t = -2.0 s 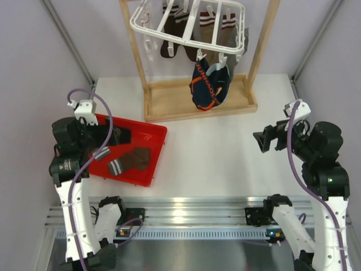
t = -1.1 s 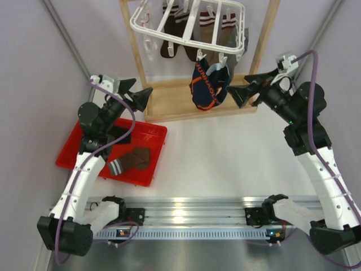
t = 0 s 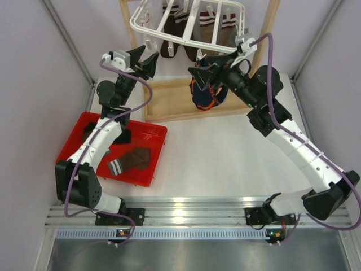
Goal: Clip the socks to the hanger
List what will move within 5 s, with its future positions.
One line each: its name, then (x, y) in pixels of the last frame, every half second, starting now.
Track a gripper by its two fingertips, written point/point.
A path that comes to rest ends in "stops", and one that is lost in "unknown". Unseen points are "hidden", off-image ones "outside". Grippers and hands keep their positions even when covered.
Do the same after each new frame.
navy and orange underwear: (209, 85) (209, 85) (209, 85) (209, 85) (209, 85) (209, 85) (215, 83) (221, 83) stops
robot's left gripper: (145, 46)/(158, 52) (147, 45)/(157, 50) (149, 45)/(153, 47) (141, 41)/(157, 47) (142, 36)/(156, 40) (150, 39)/(153, 40) (154, 43)/(158, 46) (158, 46)/(161, 49) (159, 47)/(162, 50) (160, 49)/(163, 52) (161, 50)/(164, 53)
robot's right gripper: (190, 67)/(206, 57) (173, 66)/(189, 57) (168, 59)/(183, 51) (168, 58)/(183, 50) (168, 58)/(182, 51) (168, 57)/(180, 51) (157, 48)/(163, 44) (150, 50)/(159, 45) (147, 51)/(155, 46) (148, 49)/(157, 45) (155, 45)/(163, 44)

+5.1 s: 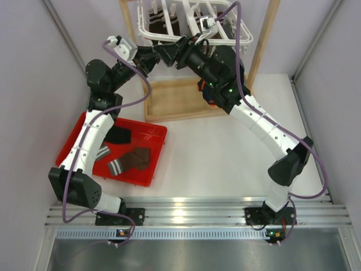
white plastic clip hanger: (192, 20) (193, 21) (195, 22) (190, 20) (192, 20) (196, 20) (197, 21) (197, 21) (198, 20) (200, 20) (201, 20)
navy and orange underwear: (221, 81) (223, 80) (227, 78) (216, 84) (222, 82) (227, 79) stops
robot's left gripper: (160, 48)/(163, 51) (161, 47)/(164, 50) (160, 48)/(163, 52) (156, 50)/(165, 63) (95, 80)/(107, 86) (106, 144)/(116, 151) (99, 148)/(111, 150) (81, 141)/(87, 148) (93, 153)/(96, 164) (96, 152)/(99, 162) (102, 157)/(102, 160)
robot's right gripper: (155, 45)/(164, 44) (153, 47)/(163, 45) (153, 45)/(158, 44) (157, 43)/(157, 43) (159, 48)/(159, 48) (166, 53)/(166, 53) (170, 55)/(170, 55) (170, 55)/(170, 55) stops

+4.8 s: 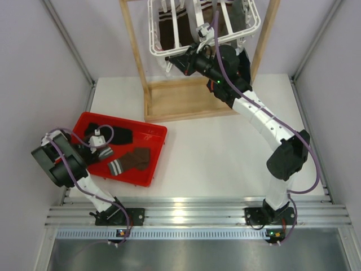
white plastic clip hanger: (201, 20) (201, 20) (201, 20) (199, 20) (204, 20) (213, 17) stops
brown sock with striped cuff: (98, 146) (98, 148) (114, 131) (158, 111) (160, 101) (161, 96) (159, 91) (162, 86) (166, 86) (168, 86) (169, 82)
robot's left gripper: (100, 155)/(102, 161) (98, 149)/(98, 149) (102, 118)/(102, 118) (146, 100)/(146, 100) (152, 89)/(152, 89) (155, 81)/(155, 81) (156, 73)/(156, 73) (159, 71)/(159, 71) (162, 68)/(162, 68) (165, 64)/(166, 64) (167, 62)/(167, 62)
robot's right gripper: (172, 57)/(172, 57) (172, 57)/(172, 57) (172, 55)/(172, 55) (169, 52)/(169, 52) (170, 49)/(170, 49) (174, 37)/(174, 37) (173, 38)/(173, 38) (172, 38)/(172, 38) (170, 40)/(170, 40) (170, 41)/(170, 41) (166, 40)/(169, 40)

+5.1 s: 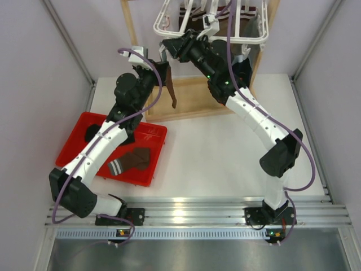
brown sock with striped cuff: (169, 81) (165, 79) (178, 80) (178, 80) (178, 76) (180, 79) (178, 77) (179, 79) (179, 77) (179, 87) (180, 83)
robot's left gripper: (167, 62)/(167, 62) (164, 61)/(167, 62) (158, 66)/(169, 67) (152, 77)/(168, 84) (184, 73)/(199, 82) (186, 56)/(204, 63) (190, 49)/(205, 54) (198, 50)/(201, 51) (199, 51)/(202, 53) (200, 54)/(203, 57) (201, 53)/(204, 56)
robot's right gripper: (165, 40)/(169, 40) (164, 47)/(169, 47) (167, 65)/(171, 64) (185, 63)/(192, 60) (219, 50)/(228, 46) (219, 59)/(228, 56) (220, 59)/(230, 57) (219, 59)/(228, 57) (200, 54)/(206, 52) (195, 48)/(202, 46) (194, 51)/(201, 48)

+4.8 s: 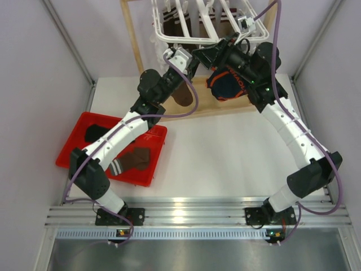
brown sock with striped cuff: (130, 160) (130, 160) (130, 160) (130, 160) (130, 160) (130, 160) (130, 160) (131, 157) (135, 146) (144, 135) (164, 126)
robot's left gripper: (200, 54)/(203, 56) (201, 54)/(204, 56) (194, 58)/(204, 68) (117, 84)/(132, 94) (109, 154)/(118, 161) (105, 160)/(115, 165) (106, 164)/(116, 165) (113, 160)/(114, 160) (121, 138)/(122, 139) (138, 123)/(138, 124) (167, 115)/(167, 116)
robot's right gripper: (193, 51)/(201, 47) (197, 49)/(199, 48) (199, 45)/(199, 45) stops

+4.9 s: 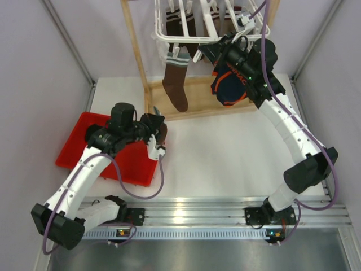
brown sock with striped cuff: (160, 129) (182, 117) (196, 106) (205, 100) (201, 97) (208, 97) (204, 95) (205, 90) (202, 86) (199, 83) (196, 85)
robot's left gripper: (164, 119)/(164, 119) (181, 97)/(181, 98) (193, 87)/(193, 87) (203, 78)/(202, 79) (207, 76)/(207, 76) (207, 73)/(206, 74) (207, 70)/(206, 71) (206, 69)/(205, 69) (206, 68)/(204, 71) (203, 72)/(197, 81) (182, 64)/(186, 83)
robot's right gripper: (200, 46)/(200, 46) (199, 47)/(199, 47) (198, 47)/(198, 47) (197, 49)/(197, 49) (198, 49)/(198, 49) (199, 50)/(199, 50) (198, 50)/(198, 50) (191, 56)/(200, 51) (190, 57)/(204, 49) (196, 61)/(206, 52) (228, 43)/(234, 38)

